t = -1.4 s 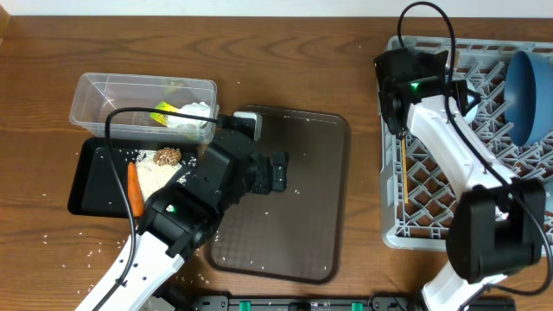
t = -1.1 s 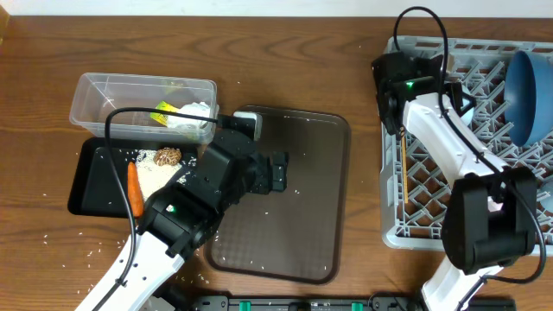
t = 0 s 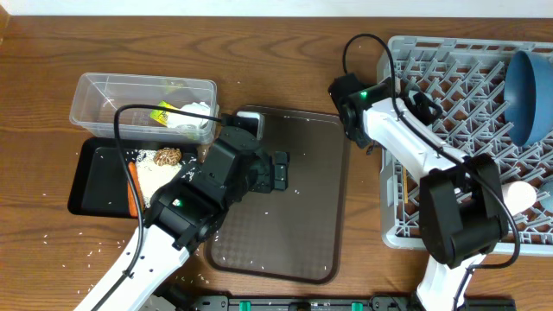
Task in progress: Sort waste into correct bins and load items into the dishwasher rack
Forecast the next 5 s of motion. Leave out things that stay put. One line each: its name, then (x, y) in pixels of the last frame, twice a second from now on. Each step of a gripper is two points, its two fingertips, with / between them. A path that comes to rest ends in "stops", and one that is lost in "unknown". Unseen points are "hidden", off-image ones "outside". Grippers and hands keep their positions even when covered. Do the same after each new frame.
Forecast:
robot's left gripper: (234, 153)/(280, 158) (232, 152)/(278, 157) (157, 165)/(211, 166) (146, 175)/(200, 176) (146, 175)/(200, 176) (145, 175)/(200, 175) (145, 175)/(200, 175) (145, 175)/(200, 175) (145, 175)/(200, 175) (141, 168)/(197, 171) (119, 183)/(176, 184)
robot's right gripper: (405, 130)/(438, 111) (344, 129)/(387, 121) (334, 131)/(382, 118) (355, 153)/(406, 136) (385, 125)/(446, 98) (375, 179)/(423, 156) (370, 194)/(415, 175) stops

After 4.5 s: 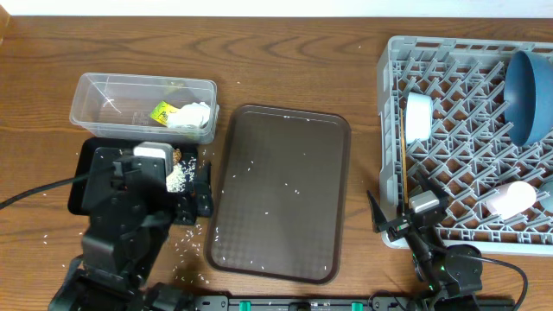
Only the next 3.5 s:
robot's left gripper: (141, 168)/(197, 171) (119, 183)/(176, 184) (138, 179)/(188, 179) (149, 179)/(196, 179) stops

